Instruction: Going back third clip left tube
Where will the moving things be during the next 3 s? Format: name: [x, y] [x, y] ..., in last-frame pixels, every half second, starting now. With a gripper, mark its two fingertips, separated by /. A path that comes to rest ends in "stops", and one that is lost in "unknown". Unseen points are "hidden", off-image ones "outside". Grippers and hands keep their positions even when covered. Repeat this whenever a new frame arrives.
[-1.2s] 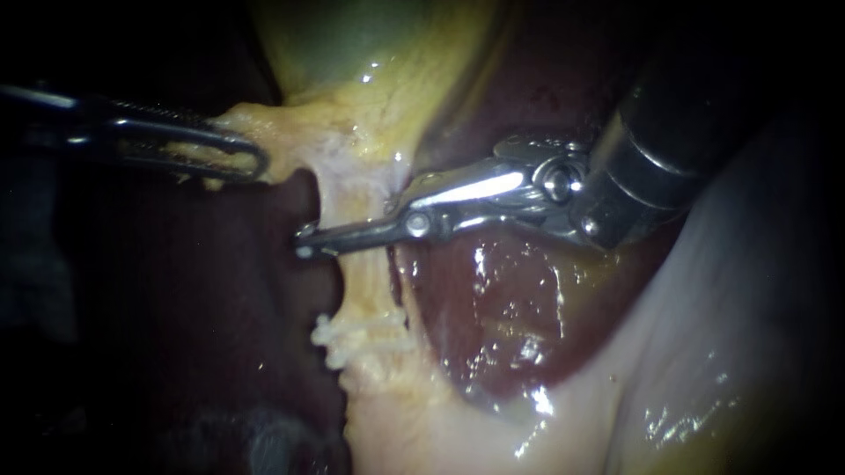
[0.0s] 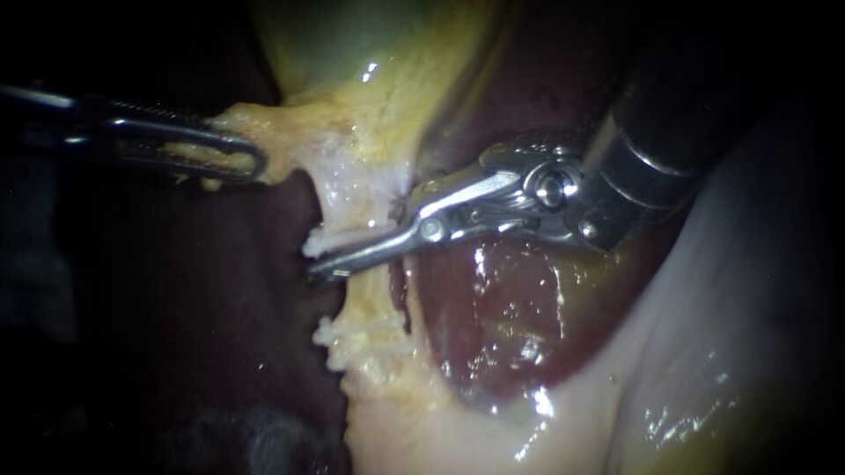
white surgical clip: [350, 239] [352, 232] [354, 227] [349, 231] [338, 239] [354, 248] [369, 258]
left gripper: [265, 161]/[260, 172] [262, 161]/[256, 172] [258, 161]/[253, 172] [255, 162]/[249, 173] [259, 164]/[253, 174] [286, 172]/[279, 182] [313, 180]/[305, 190]
right gripper: [312, 264]/[309, 276] [359, 232]/[346, 279] [400, 206]/[384, 284] [428, 209]/[434, 294] [483, 215]/[491, 308] [491, 216]/[500, 310] [499, 216]/[508, 312]

